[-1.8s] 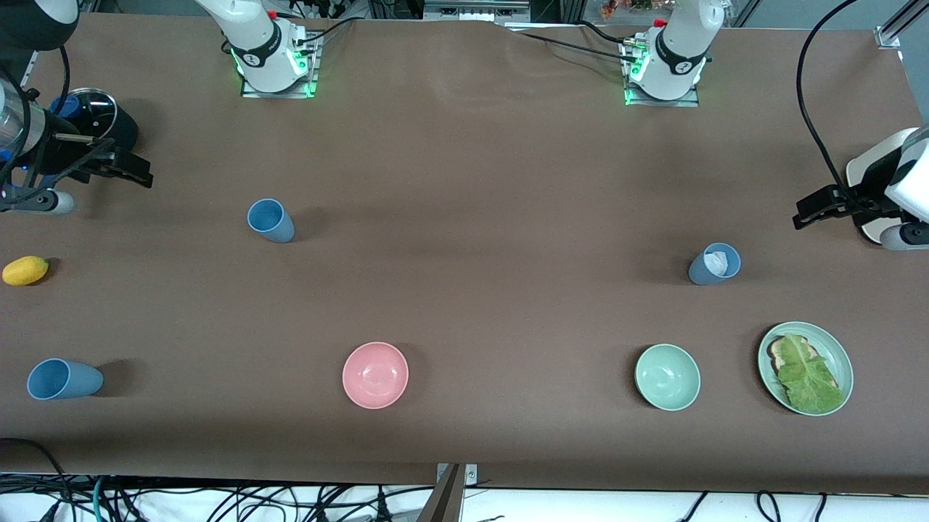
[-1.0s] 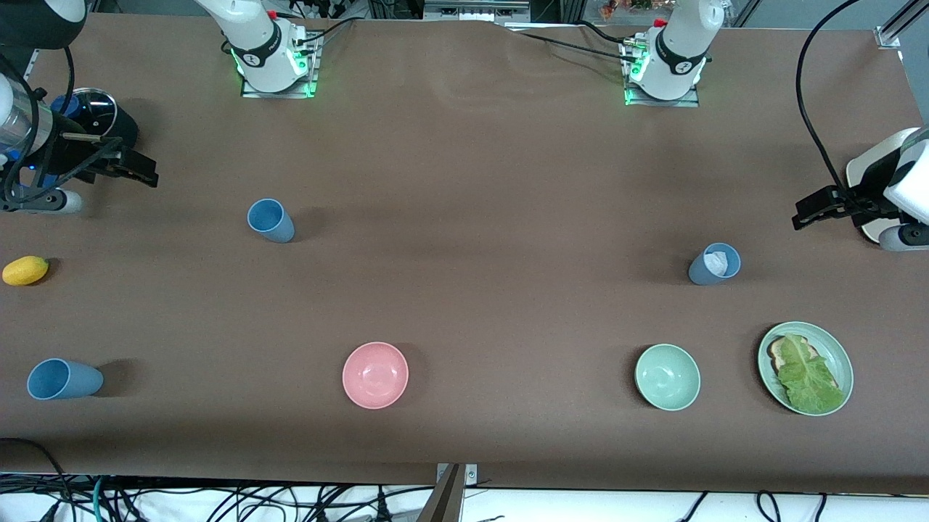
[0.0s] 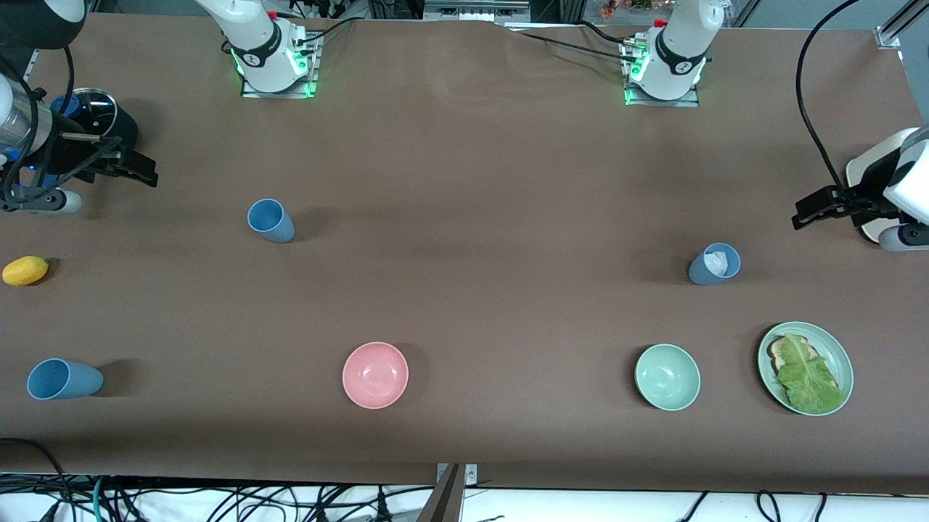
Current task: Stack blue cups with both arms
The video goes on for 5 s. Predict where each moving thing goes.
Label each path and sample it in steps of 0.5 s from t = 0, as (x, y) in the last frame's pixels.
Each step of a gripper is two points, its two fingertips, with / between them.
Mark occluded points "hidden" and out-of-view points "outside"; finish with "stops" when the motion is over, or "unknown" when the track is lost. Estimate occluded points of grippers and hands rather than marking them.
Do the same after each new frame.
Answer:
robot's left gripper: (796, 223)/(851, 221) (796, 223)/(851, 220) (796, 223)/(851, 220) (796, 223)/(850, 220) (794, 224)/(849, 221) (787, 227)/(841, 225) (762, 242)/(811, 240) (721, 260)/(766, 260) (688, 258)/(728, 258) (682, 252)/(721, 251) (680, 252)/(711, 251)
robot's right gripper: (96, 178)/(153, 182) (96, 177)/(153, 181) (96, 177)/(153, 181) (96, 176)/(153, 180) (95, 178)/(151, 182) (123, 194)/(176, 198) (198, 219)/(244, 217) (223, 219)/(263, 216) (213, 215)/(253, 214) (219, 220)/(257, 219) (225, 222)/(257, 221)

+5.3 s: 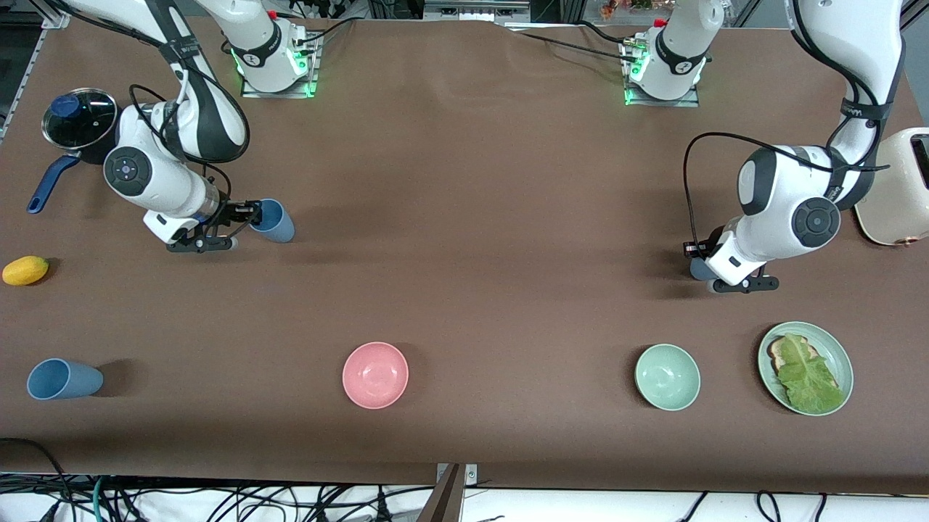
empty blue cup: (270, 220) (270, 220) (270, 220) (270, 220) (269, 221) (267, 222) (264, 223) (317, 222) (372, 221) (423, 219) (465, 216)
blue cup with white paper inside: (713, 262) (697, 267) (688, 270) hidden hidden hidden (486, 249) stops
robot's left gripper: (688, 253)/(701, 253) (697, 259)/(697, 259) (637, 265)/(638, 264) (527, 253)/(528, 253) (473, 248)/(473, 248) (469, 254)/(481, 247) (472, 275)/(505, 251) (541, 294)/(577, 269) (643, 297)/(684, 283) (723, 298)/(766, 294) (753, 293)/(797, 290)
robot's right gripper: (228, 222)/(255, 221) (230, 222)/(254, 221) (232, 222)/(253, 221) (235, 222)/(252, 221) (239, 221)/(250, 221) (242, 221)/(247, 221) (243, 222)/(246, 222) (255, 223)/(258, 223) (338, 213)/(341, 214) (410, 208)/(412, 209) (458, 200)/(460, 201)

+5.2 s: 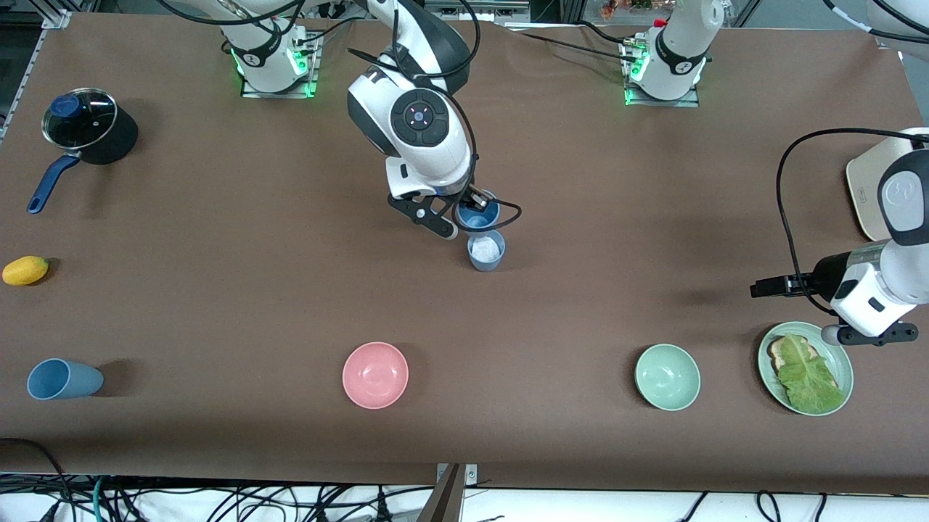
empty blue cup: (478, 215) (485, 229) (486, 241) stops
robot's left gripper: (753, 291)/(797, 288) (760, 271)/(807, 270) (764, 234)/(815, 236) (776, 224)/(833, 226) stops
robot's right gripper: (461, 202)/(463, 203) (469, 215)/(471, 217) (468, 227)/(470, 228) (468, 228)/(470, 229) (464, 228)/(473, 233) (464, 225)/(473, 231) (399, 230)/(432, 243) (288, 236)/(339, 246) (175, 218)/(229, 222) (131, 196)/(183, 197) (120, 193)/(174, 195)

